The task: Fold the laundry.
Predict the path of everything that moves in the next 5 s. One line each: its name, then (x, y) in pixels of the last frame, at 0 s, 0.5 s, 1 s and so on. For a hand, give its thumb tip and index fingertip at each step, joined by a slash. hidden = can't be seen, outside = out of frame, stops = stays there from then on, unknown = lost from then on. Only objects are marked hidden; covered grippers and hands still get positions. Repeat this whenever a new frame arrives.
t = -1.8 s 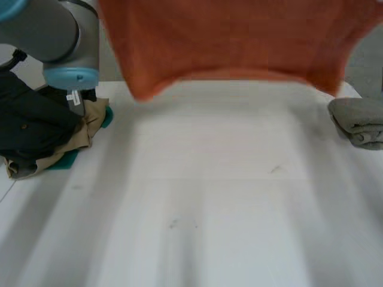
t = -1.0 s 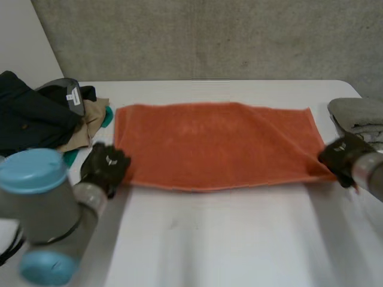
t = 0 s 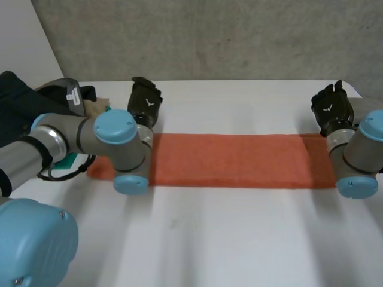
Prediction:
orange towel: (226, 161) (226, 161) (244, 164) (260, 168) (247, 165) (243, 166) (234, 168) (226, 169) (227, 169) (227, 170) (220, 171)
left robot hand: (154, 114)/(160, 99) (153, 155)/(169, 100) (144, 166)/(157, 109) (128, 160)/(141, 100) (140, 165)/(154, 105) (156, 166)/(172, 107) (140, 162)/(153, 100) (139, 159)/(150, 98) (180, 166)/(195, 116) (170, 176)/(182, 132) (188, 177)/(200, 128)
right robot hand: (322, 123)/(314, 102) (342, 188)/(325, 146) (357, 173)/(348, 154) outside (211, 174)/(194, 144) (245, 159)/(233, 122) (206, 169)/(194, 142) (191, 182)/(178, 156) (264, 195)/(246, 148) (289, 180)/(276, 155) (265, 174)/(254, 136)

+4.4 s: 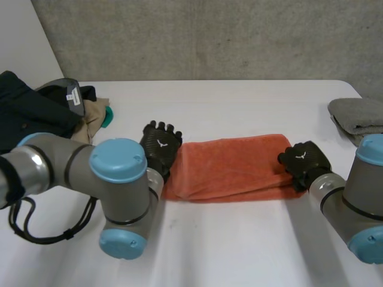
orange towel: (229, 170) (222, 171) (215, 172) (211, 173) (209, 173) (214, 163) (222, 145) (231, 128) (306, 68) (365, 99) (363, 111)
left robot hand: (167, 176)/(179, 133) (185, 177)/(197, 129) (202, 178)/(214, 124) (188, 180)/(201, 124) (184, 164)/(207, 106) (188, 153)/(218, 94) (189, 154)/(218, 95) (189, 156)/(219, 96) (203, 156)/(235, 93) (221, 169)/(259, 103) (226, 173)/(267, 105)
right robot hand: (293, 181)/(280, 159) (270, 175)/(258, 140) (246, 169)/(236, 120) (247, 171)/(231, 123) (233, 199)/(208, 152) (226, 199)/(201, 157) (234, 171)/(214, 137) (241, 143)/(227, 116) (317, 80)/(309, 54) (382, 105)/(381, 80) outside

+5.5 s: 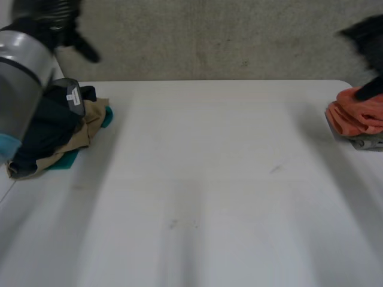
dark navy shorts: (39, 117) (38, 117) (200, 127) (239, 178) (239, 178) (227, 104) (217, 54) (210, 39) (209, 80) (215, 158) (229, 184)
left robot hand: (96, 60)/(81, 0) (47, 111)/(48, 96) (215, 120)/(230, 94) (196, 134)/(229, 66) (147, 179)/(163, 133) (111, 71)/(125, 50) (90, 6)/(102, 0) outside outside (153, 211)/(164, 182) (175, 212)/(182, 190)
right robot hand: (357, 97)/(340, 33) (287, 180)/(260, 124) (311, 164)/(291, 105) (326, 151)/(313, 88) (263, 147)/(247, 114) (310, 61)/(298, 43) (338, 9)/(329, 0) outside outside (275, 195)/(262, 177) (291, 203)/(282, 183)

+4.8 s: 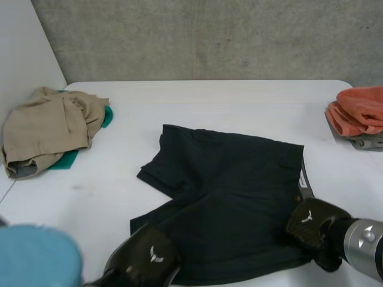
dark navy shorts: (224, 204) (236, 154) (238, 155) (244, 156) (243, 157) (237, 159) (235, 163) (232, 167) (230, 169) (229, 171) (228, 173)
left robot hand: (171, 278)/(177, 254) (183, 112)/(190, 93) (193, 117)/(200, 80) (173, 125)/(185, 74) (156, 134)/(171, 71) (209, 130)/(231, 78) (213, 157)/(226, 121) (208, 177)/(216, 150) (210, 183)/(219, 156) (204, 181)/(215, 155) (199, 178)/(210, 154)
right robot hand: (299, 244)/(288, 228) (279, 141)/(274, 116) (284, 135)/(272, 102) (271, 133)/(258, 109) (231, 149)/(218, 130) (264, 137)/(257, 89) (266, 158)/(258, 112) (260, 172)/(245, 129) (263, 169)/(240, 123) (263, 176)/(240, 132) (263, 184)/(241, 142)

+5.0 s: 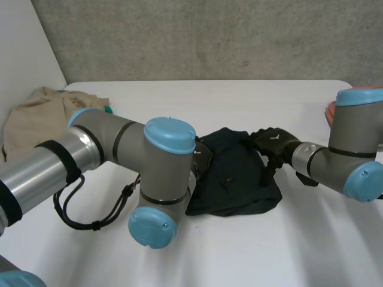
dark navy shorts: (228, 173) (226, 173) (223, 171) (260, 122) (340, 71) (367, 98) stops
tan shorts: (53, 130) (53, 130) (53, 130) (53, 130) (53, 130) (53, 130) (53, 130) (53, 130) (109, 139) (179, 150) (203, 151)
left robot hand: (199, 178)/(210, 154) (206, 155)/(236, 97) (209, 163)/(243, 102) (213, 156)/(248, 93) (226, 147)/(263, 77) (236, 157)/(275, 86) (247, 150)/(293, 69) (104, 107)/(117, 46) (125, 118)/(131, 67) (196, 143)/(205, 98) (208, 145)/(217, 107)
right robot hand: (263, 184)/(241, 142) (266, 187)/(238, 138) (254, 204)/(230, 167) (284, 138)/(271, 110) (341, 63)/(329, 29) outside outside (306, 133)/(287, 72) (312, 143)/(294, 83) (320, 157)/(303, 97) (309, 153)/(294, 103)

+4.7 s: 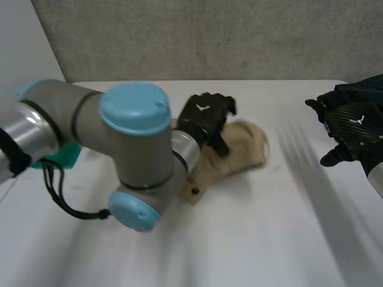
tan shorts: (206, 154) (201, 148) (196, 142) (198, 159) (205, 189) (206, 185) (217, 174) (227, 163) (226, 164) (226, 160) (217, 137)
left robot hand: (224, 154)/(234, 111) (197, 139)/(206, 103) (169, 125)/(179, 96) (163, 126)/(172, 102) (166, 153)/(178, 118) (148, 168)/(165, 117) (154, 160)/(166, 118) (161, 152)/(166, 119) (152, 176)/(165, 131) (153, 164)/(165, 127) (133, 100)/(141, 74)
right robot hand: (323, 162)/(306, 102) (300, 146)/(286, 103) (277, 131)/(266, 105) (265, 117)/(257, 100) (266, 150)/(253, 116) (262, 195)/(242, 142) (266, 162)/(249, 115) (269, 129)/(256, 88) (258, 155)/(247, 114) (260, 142)/(252, 118) (298, 94)/(287, 78)

